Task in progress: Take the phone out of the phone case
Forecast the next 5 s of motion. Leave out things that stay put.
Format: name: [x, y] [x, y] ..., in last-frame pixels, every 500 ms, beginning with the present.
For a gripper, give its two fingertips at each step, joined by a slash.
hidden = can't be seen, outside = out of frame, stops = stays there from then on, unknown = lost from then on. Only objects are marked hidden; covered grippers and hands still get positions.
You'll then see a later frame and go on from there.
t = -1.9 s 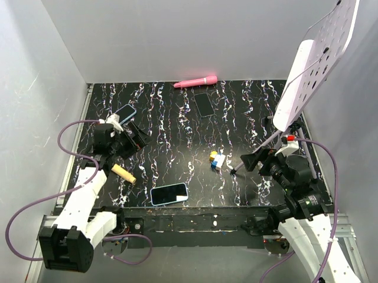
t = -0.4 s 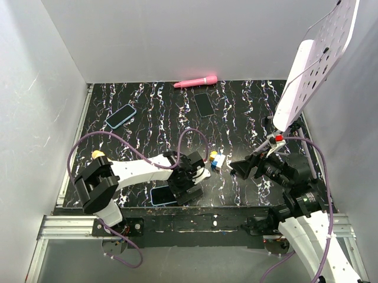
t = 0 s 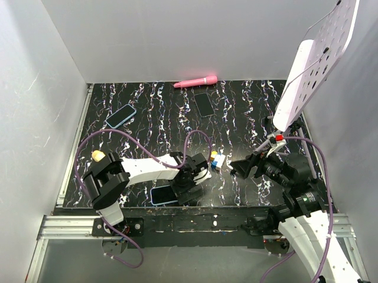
black smartphone: [169, 194] [168, 193] [168, 192] [169, 191] [175, 173] [173, 164] [176, 160] [180, 157] [200, 167] [197, 185] [195, 183]
light blue phone case: [169, 194] [168, 193] [168, 192] [169, 191] [175, 173] [173, 164] [176, 160] [180, 157] [200, 167] [197, 185] [195, 183]
robot's left gripper: [170, 184]/[180, 202] [171, 182]/[180, 200] [172, 184]/[180, 197] [171, 180]/[181, 192] [169, 162]/[184, 168] [165, 158]/[180, 156] [166, 165]/[172, 151] [171, 163]/[172, 148] [163, 161]/[178, 156] [192, 177]/[196, 184] [196, 183]/[196, 184]
robot's right gripper: [231, 162]/[245, 156] [231, 161]/[245, 156] [237, 160]/[253, 160] [242, 161]/[258, 166] [225, 170]/[237, 172] [199, 181]/[208, 178] [186, 176]/[196, 171] [184, 166]/[185, 166] [205, 174]/[206, 174] [206, 190]/[206, 189] [207, 190]/[206, 189]

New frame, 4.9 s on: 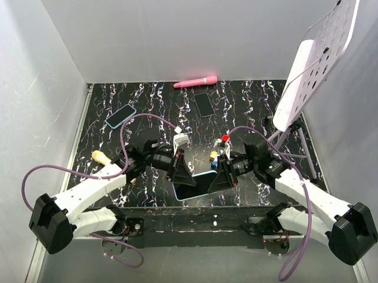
black smartphone: [196, 185] [190, 168] [188, 160] [186, 160] [186, 159] [193, 157] [200, 158] stops
light blue phone case: [196, 185] [190, 168] [188, 160] [186, 160] [186, 159] [193, 157] [200, 158] stops
robot's left gripper: [196, 183]/[196, 184] [187, 165]/[188, 166] [187, 160]/[187, 160] [183, 156]/[188, 155] [153, 165]/[168, 165] [170, 168]/[180, 171] [181, 171]/[184, 173] [184, 167]/[187, 167] [193, 170]/[194, 170] [193, 167]/[194, 167] [193, 166]/[194, 166]
robot's right gripper: [207, 190]/[207, 189] [199, 169]/[201, 165] [196, 153]/[196, 153] [190, 149]/[190, 149] [191, 150]/[191, 151] [199, 147]/[200, 147] [208, 149]/[208, 149] [210, 151]/[209, 151] [209, 151]/[209, 151] [207, 152]/[206, 152] [202, 154]/[202, 154]

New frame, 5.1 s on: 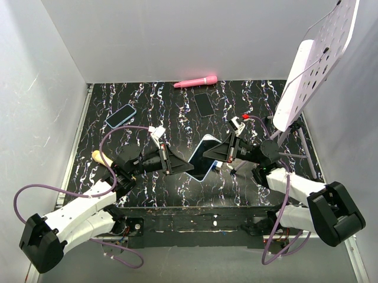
black smartphone: [203, 158] [203, 159] [205, 160] [208, 161] [208, 161] [208, 160] [208, 158] [208, 159] [208, 160] [210, 162] [213, 162]
light blue phone case: [203, 158] [203, 159] [205, 160] [208, 161] [208, 161] [208, 160] [208, 158] [208, 159] [208, 160] [210, 162] [213, 162]
robot's left gripper: [193, 166]/[194, 166] [187, 171]/[189, 172] [191, 174]/[191, 175] [194, 176]/[193, 177] [195, 182]/[194, 183] [196, 173]/[193, 183] [190, 179]/[189, 184] [193, 178]/[191, 181] [194, 177]/[193, 180] [195, 179]/[194, 181] [200, 180]/[199, 181]

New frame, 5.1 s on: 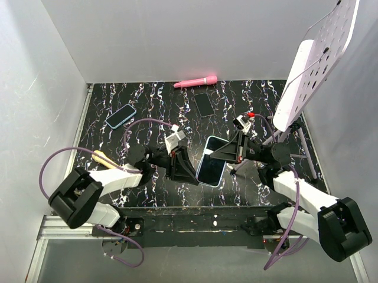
black smartphone: [213, 162] [217, 157] [213, 152] [209, 154] [205, 157] [205, 157] [205, 156] [205, 156] [204, 156] [201, 156] [194, 151]
light blue phone case: [213, 162] [217, 157] [213, 152] [209, 154] [205, 157] [205, 157] [205, 156] [205, 156] [204, 156] [201, 156] [194, 151]
robot's left gripper: [201, 180]/[200, 181] [206, 176]/[205, 177] [209, 171]/[210, 171] [199, 161]/[200, 162] [176, 166]/[190, 171] [190, 172]/[193, 174] [194, 178]/[195, 177] [194, 176]/[195, 173] [196, 175]/[198, 172] [200, 173]/[200, 173] [197, 171]/[197, 171]
robot's right gripper: [209, 155]/[209, 155] [212, 150]/[211, 150] [204, 144]/[204, 144] [202, 138]/[202, 139] [198, 148]/[198, 148] [197, 149]/[196, 150] [197, 149]/[197, 149] [198, 148]/[197, 148] [196, 149]/[196, 149] [193, 149]/[192, 149] [189, 149]/[189, 150]

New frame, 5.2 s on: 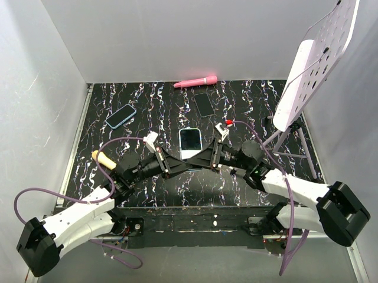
black smartphone: [191, 149] [185, 146] [184, 144] [183, 143] [179, 140] [175, 138] [167, 136] [156, 134] [163, 132] [168, 123] [169, 116]
light blue phone case: [191, 149] [185, 147] [184, 145] [183, 144] [180, 141] [183, 139] [193, 140] [205, 145] [214, 156] [221, 162] [223, 165]
robot's left gripper: [191, 164]/[191, 164] [185, 160]/[185, 159] [186, 157]/[185, 156] [185, 155]/[185, 155] [183, 153]/[183, 152] [180, 149]/[179, 148] [172, 149]/[172, 148] [165, 146]/[165, 145] [176, 134]/[176, 133] [179, 121]/[179, 120] [177, 121]/[178, 111]
robot's right gripper: [186, 160]/[187, 162] [189, 164]/[191, 165] [191, 164]/[192, 164] [191, 159]/[191, 160] [187, 153]/[188, 154] [183, 147]/[184, 147] [199, 153]/[199, 153] [210, 156]/[211, 156] [219, 168]/[220, 168] [227, 175]/[228, 175] [228, 176]/[229, 176]

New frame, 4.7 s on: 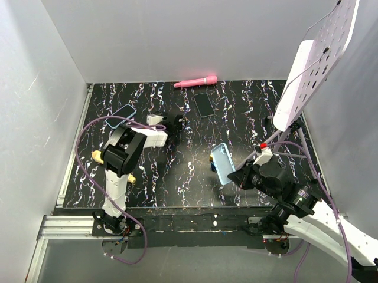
light blue phone case: [223, 164] [221, 167] [212, 179] [187, 192] [178, 198] stops
phone with blue rim: [121, 116] [121, 116] [121, 116] [121, 116] [121, 116] [121, 116] [121, 116] [121, 116] [122, 116] [127, 118] [131, 119]
robot's left gripper: [178, 118]/[178, 117] [179, 123]/[181, 106] [170, 141]/[175, 122] [143, 147]/[154, 133] [140, 152]/[153, 143] [145, 152]/[156, 141] [149, 147]/[160, 134] [123, 117]/[138, 106] [108, 111]/[120, 101] [117, 123]/[133, 117] [123, 123]/[140, 121]
robot's right gripper: [229, 175]/[230, 175] [229, 177]/[230, 176] [225, 185]/[226, 185] [200, 197]/[200, 196] [189, 196]/[189, 196] [188, 193]/[188, 192] [190, 186]/[198, 176] [199, 196]/[206, 187] [207, 198]/[211, 187] [207, 202]/[212, 192] [210, 202]/[214, 192]

